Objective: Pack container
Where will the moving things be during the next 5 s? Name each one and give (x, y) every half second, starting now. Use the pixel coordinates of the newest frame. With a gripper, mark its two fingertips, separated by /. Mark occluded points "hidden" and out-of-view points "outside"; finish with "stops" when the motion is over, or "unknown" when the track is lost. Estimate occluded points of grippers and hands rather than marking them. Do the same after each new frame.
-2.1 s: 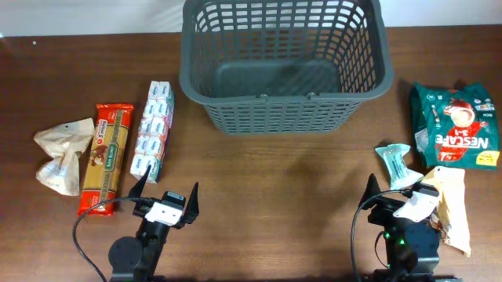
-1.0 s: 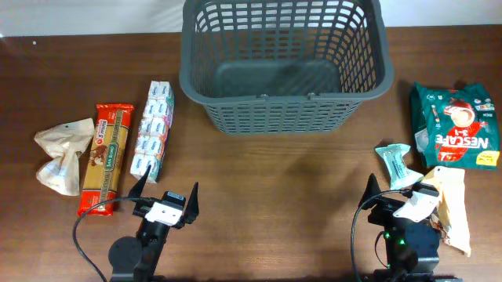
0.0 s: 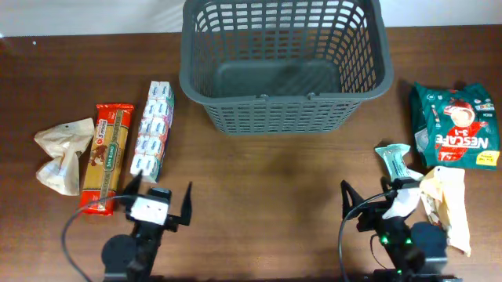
green Nescafe coffee bag: (455, 125) (455, 125) (455, 125) (455, 125) (455, 125) (458, 125) (461, 125) (466, 95) (435, 60) (361, 40) (297, 44)
robot's left gripper: (145, 171)/(188, 181) (114, 129)/(162, 134) (119, 122)/(162, 127) (126, 129)/(166, 133) stops
robot's right gripper: (344, 182)/(380, 178) (388, 142)/(441, 139) (449, 114)/outside (464, 94)/outside (412, 119)/(449, 124) (430, 120)/(451, 124) (442, 122)/(443, 123) (446, 103)/(447, 103) (497, 20)/(498, 20) (336, 18)/(336, 17) (295, 46)/(296, 46)

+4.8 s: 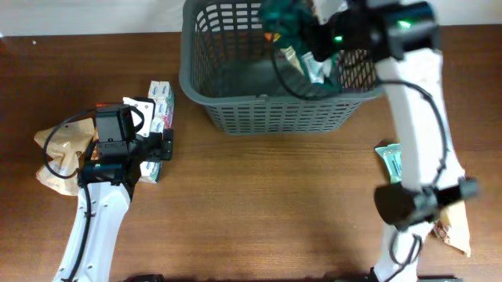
green Nescafe coffee bag: (302, 41) (289, 49) (292, 74) (290, 74) stops
beige pouch with brown print: (446, 208) (446, 208) (446, 208) (446, 208) (446, 208) (446, 208) (446, 208) (446, 208) (446, 204) (448, 180) (435, 145)
robot's right gripper: (301, 36)/(302, 36) (291, 54)/(292, 54) (280, 62)/(301, 50) (381, 13)/(422, 2) (482, 127)/outside (436, 188)/(473, 199) (451, 184)/(490, 194) (430, 204)/(464, 210) (448, 214)/(453, 216) (449, 209)/(449, 209) (478, 141)/(478, 142)

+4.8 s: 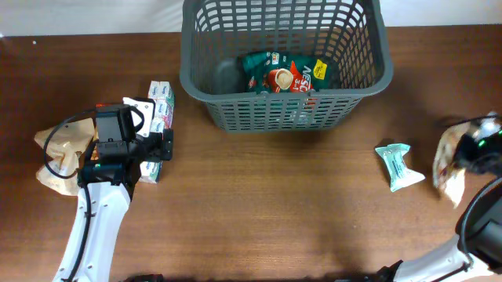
beige pouch with brown print: (453, 163) (399, 110) (345, 56) (303, 27) (293, 56) (289, 70) stops
small teal packet: (398, 167) (398, 167) (398, 167) (398, 167) (398, 167) (398, 167) (398, 167) (398, 167) (397, 166) (403, 147) (415, 106)
robot's right gripper: (459, 166)/(459, 166) outside outside (304, 27)/(304, 27) (297, 64)/(314, 50) (367, 22)/(400, 4) (455, 107)/(491, 119) (405, 159)/(437, 161) (386, 172)/(406, 168) (388, 168)/(399, 167) (389, 164)/(391, 164)

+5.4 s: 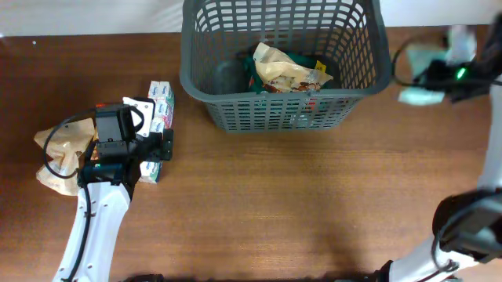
small teal packet: (424, 75) (390, 69) (356, 64) (322, 58) stops
long multipack of tissues: (153, 132) (153, 132) (153, 132) (153, 132) (153, 132) (153, 132) (153, 132) (153, 132) (153, 132) (153, 132) (148, 122)
robot's left gripper: (126, 129)/(166, 133) (126, 129)/(166, 133) (126, 129)/(166, 133) (126, 129)/(166, 133) (126, 129)/(166, 133) (126, 129)/(166, 133) (129, 132)/(169, 137) (112, 148)/(151, 142) (124, 126)/(157, 122) (146, 137)/(172, 140) (153, 139)/(157, 140)
robot's right gripper: (418, 74)/(419, 74) (346, 20)/(348, 19) (313, 34)/(313, 33) (302, 47)/(323, 32) (461, 2)/outside (491, 37)/outside stops

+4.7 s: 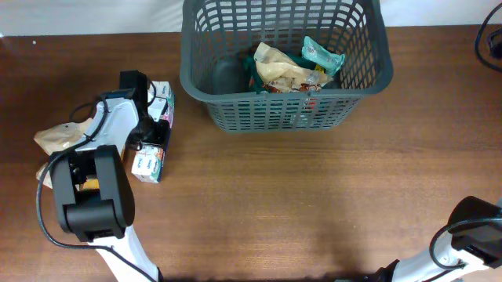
long multipack of tissues: (153, 132) (144, 116) (113, 41) (244, 7) (287, 58) (293, 78) (293, 88) (292, 96) stops
robot's left gripper: (149, 140)/(166, 142) (148, 135)/(154, 136) (102, 23)/(110, 25) outside (278, 36)/(280, 59) (254, 23)/(265, 55) (73, 2)/(123, 41) (62, 126)/(106, 132) (84, 154)/(121, 154) (90, 169)/(122, 167) (105, 168)/(107, 168)

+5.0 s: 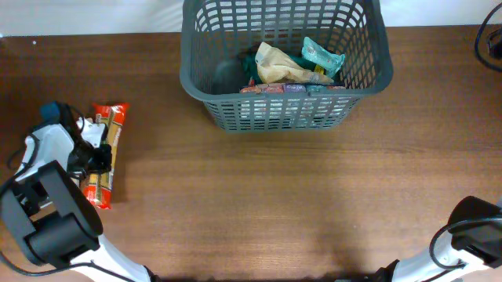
red and yellow spaghetti pack: (103, 155) (107, 92) (229, 27) (280, 28) (289, 60) (294, 66) (294, 61) stops
robot's left gripper: (105, 168)/(107, 168) (107, 99)/(110, 99) outside/(174, 2) (259, 16)/(260, 20) (277, 54)/(278, 66) outside/(244, 26) (14, 12)/(84, 48) (26, 139)/(74, 139) (54, 164)/(87, 161) (49, 163)/(82, 161) (64, 163)/(66, 163)

